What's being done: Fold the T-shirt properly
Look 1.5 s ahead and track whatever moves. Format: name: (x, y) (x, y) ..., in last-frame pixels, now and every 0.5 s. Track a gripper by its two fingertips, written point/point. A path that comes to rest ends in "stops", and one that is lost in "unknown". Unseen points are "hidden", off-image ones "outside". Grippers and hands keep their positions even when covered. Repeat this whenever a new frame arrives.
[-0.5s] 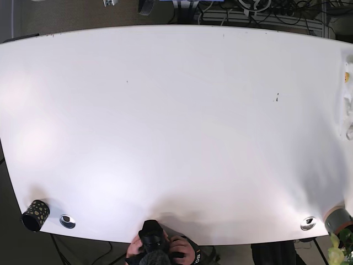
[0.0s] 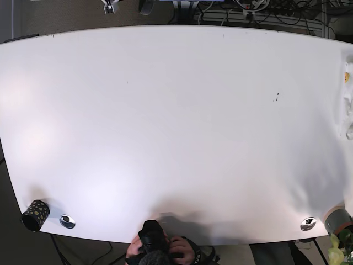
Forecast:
robot's left gripper: (248, 0)/outside (252, 1)/outside (252, 1)/outside (256, 2)/outside
robot's right gripper: (133, 0)/(122, 1) (145, 2)/(134, 3) (151, 4)/(140, 5) (149, 6)/(138, 6)

